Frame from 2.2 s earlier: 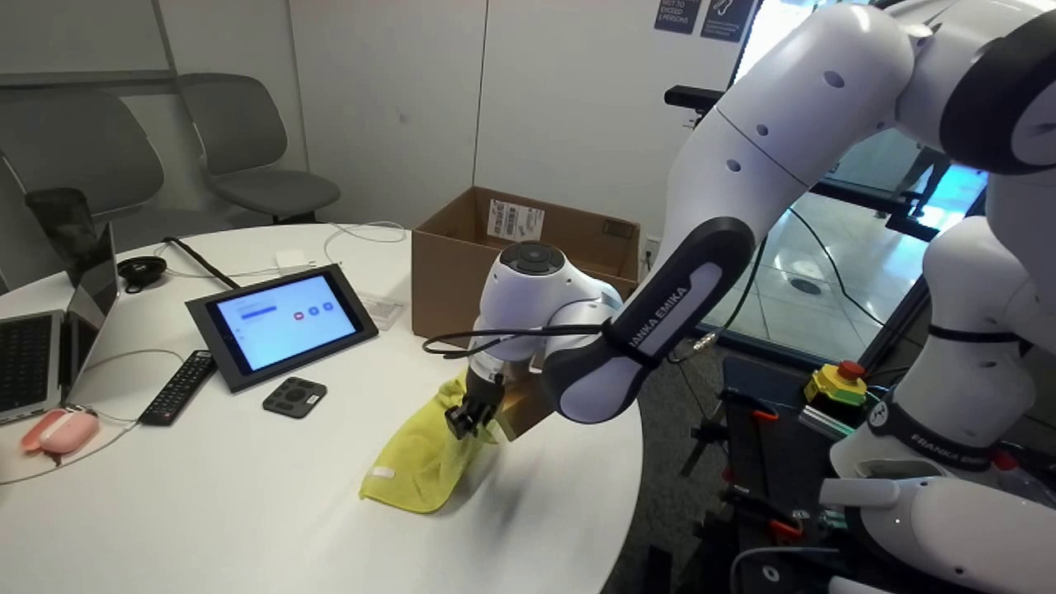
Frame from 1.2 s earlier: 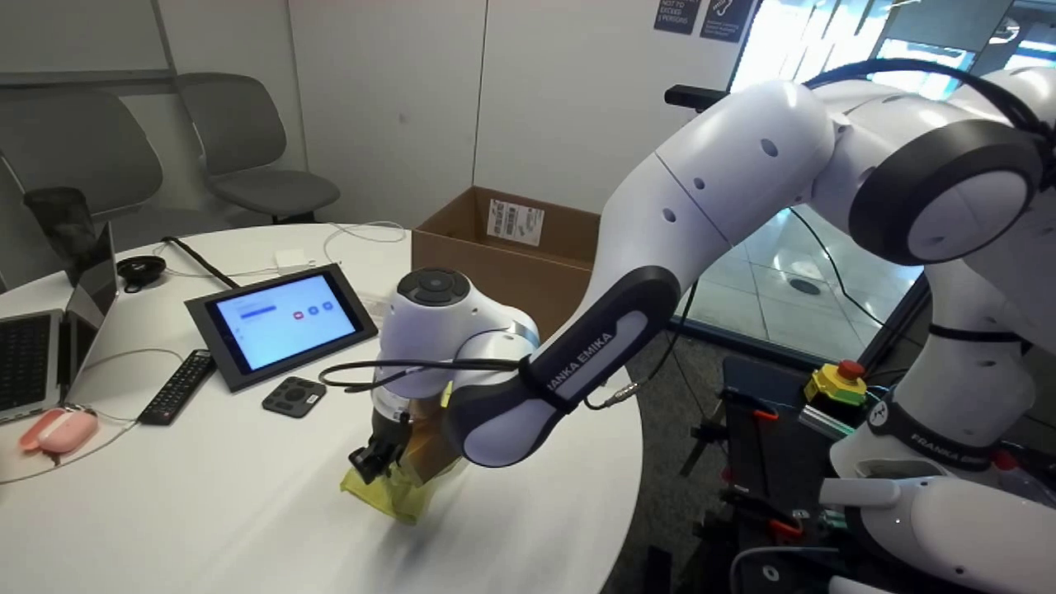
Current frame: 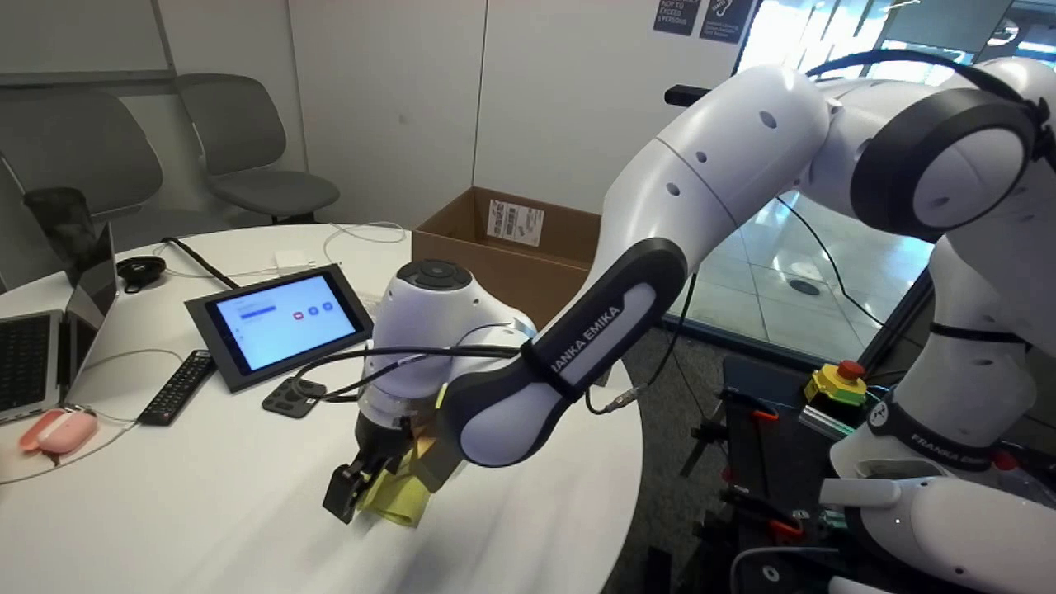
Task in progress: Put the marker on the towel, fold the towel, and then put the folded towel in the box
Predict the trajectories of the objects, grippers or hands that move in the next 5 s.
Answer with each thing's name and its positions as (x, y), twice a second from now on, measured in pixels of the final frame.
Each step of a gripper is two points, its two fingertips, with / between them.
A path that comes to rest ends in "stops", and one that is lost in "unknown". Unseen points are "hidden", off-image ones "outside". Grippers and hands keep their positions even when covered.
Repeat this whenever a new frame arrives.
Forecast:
yellow towel: (404, 475) (404, 472) (404, 472) (404, 472) (403, 473) (400, 476) (400, 477) (402, 476) (417, 465) (429, 447) (447, 434)
gripper: (389, 470)/(346, 516) (410, 474)/(394, 528) (434, 478)/(445, 532) (417, 475)/(443, 525) (405, 476)/(429, 525) (404, 472)/(424, 518) (409, 487)/(416, 506) (413, 495)/(413, 496) (418, 492)/(418, 493) (418, 454)/(418, 455) (455, 438)/(455, 439)

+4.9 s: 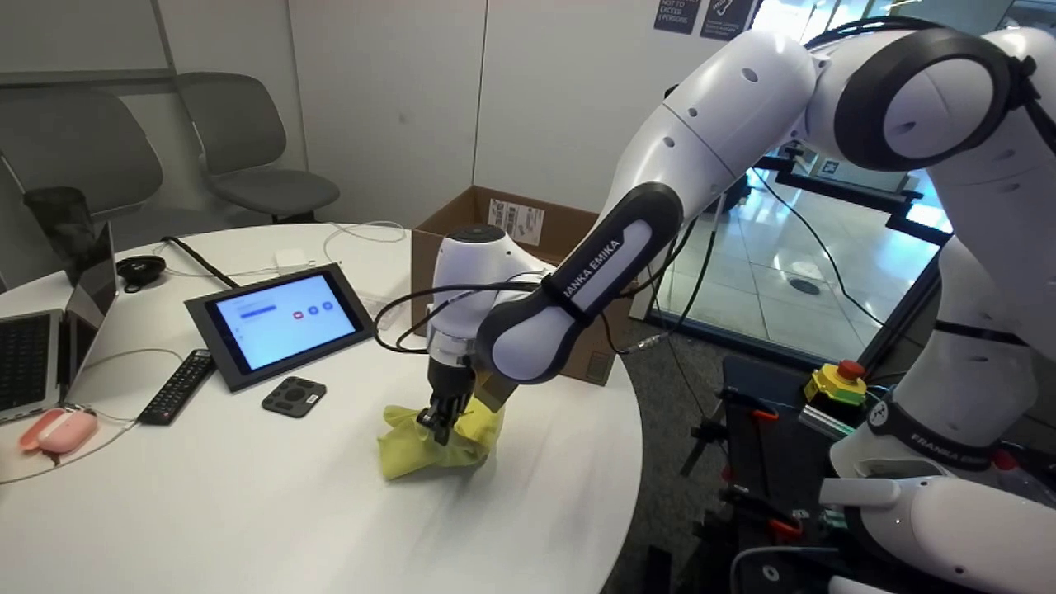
yellow towel: (439, 439) (459, 426) (468, 421) stops
gripper: (443, 439)/(443, 439) (483, 434)/(482, 434) (488, 429)/(487, 429) (498, 417)/(478, 428) (514, 382)/(477, 399) (521, 376)/(484, 392) (529, 378)/(492, 393) (528, 379)/(491, 390) (519, 381)/(481, 389) (510, 383)/(481, 388) (496, 386)/(491, 386)

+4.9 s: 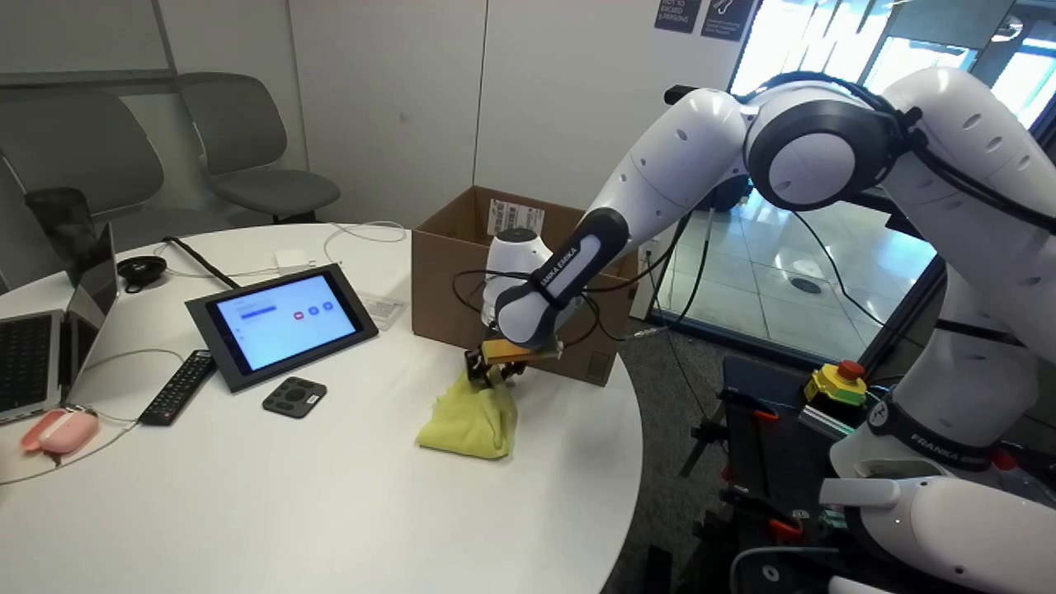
yellow towel: (469, 416) (469, 416) (468, 419) (465, 423) (456, 450) (449, 466) (447, 437) (443, 447) (448, 474) (458, 485) (465, 487)
gripper: (498, 385)/(489, 387) (494, 387)/(490, 387) (487, 384)/(484, 385) (478, 383)/(475, 384) (457, 412)/(453, 414) (446, 407)/(443, 408) (449, 368)/(446, 369) (432, 400)/(429, 402) (438, 483)/(435, 486) (461, 503)/(459, 506) (471, 499)/(456, 524)

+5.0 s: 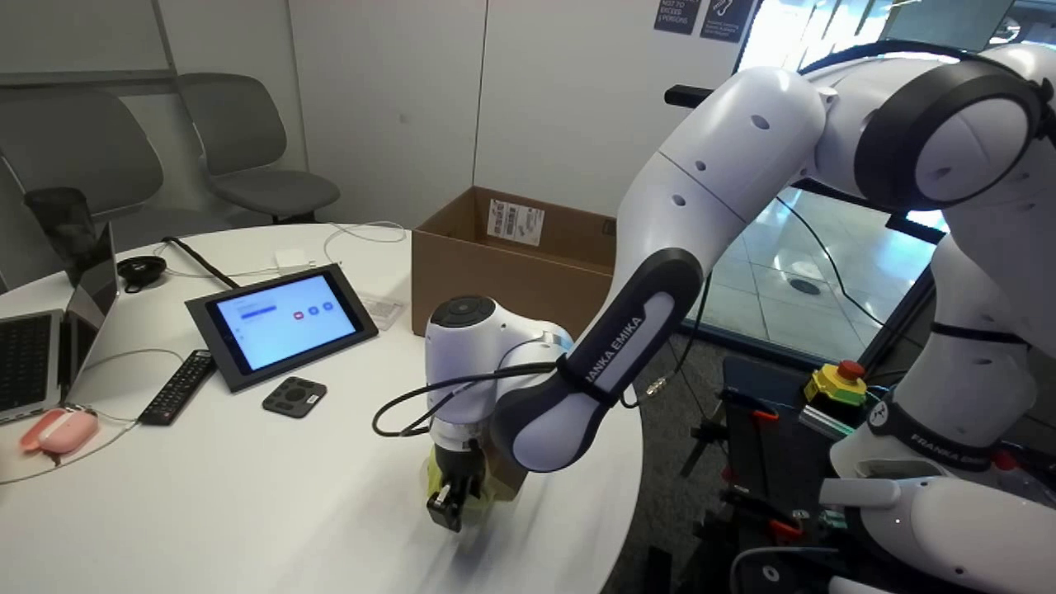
yellow towel: (465, 487) (469, 490) (469, 490) (469, 490) (469, 494) (470, 498) (470, 502) (475, 504) (474, 492) (478, 388) (482, 284)
gripper: (471, 499)/(456, 524) (479, 455)/(448, 496) (495, 431)/(455, 460) (516, 449)/(466, 469) (523, 464)/(469, 474) (518, 465)/(466, 465) (520, 479)/(479, 480) (502, 481)/(492, 481) (493, 462)/(489, 462) (480, 380)/(476, 380) (500, 270)/(496, 269)

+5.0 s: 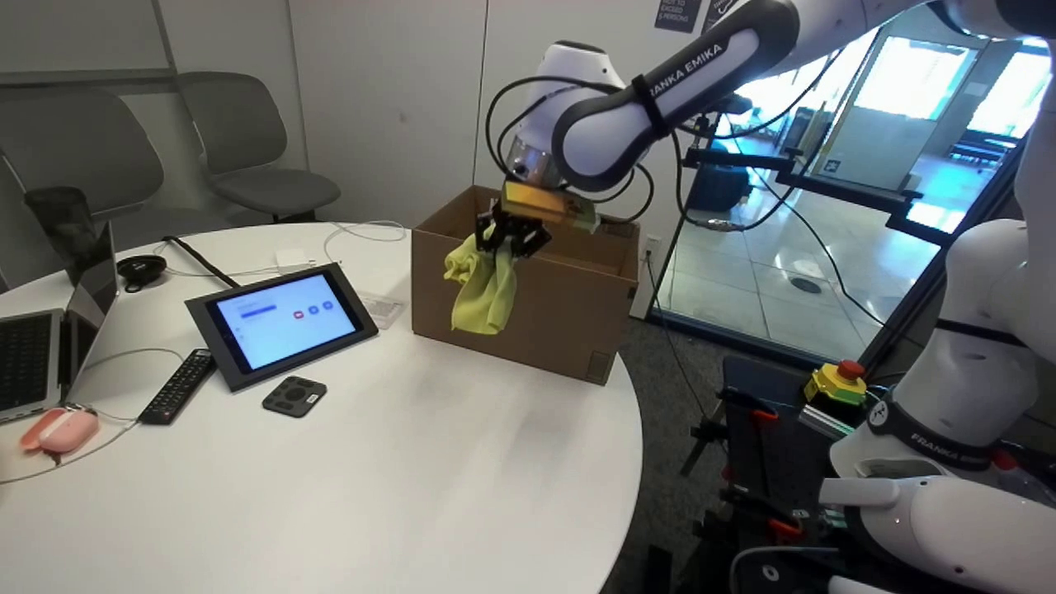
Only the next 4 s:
yellow towel: (482, 284) (520, 229) (534, 216) hidden hidden hidden hidden hidden hidden
gripper: (500, 270)/(496, 269) (542, 203)/(539, 202) (556, 199)/(553, 198) (536, 255)/(533, 255) (536, 298)/(530, 298) (550, 309)/(524, 306) (546, 291)/(513, 284) (531, 251)/(497, 243) (515, 198)/(478, 189)

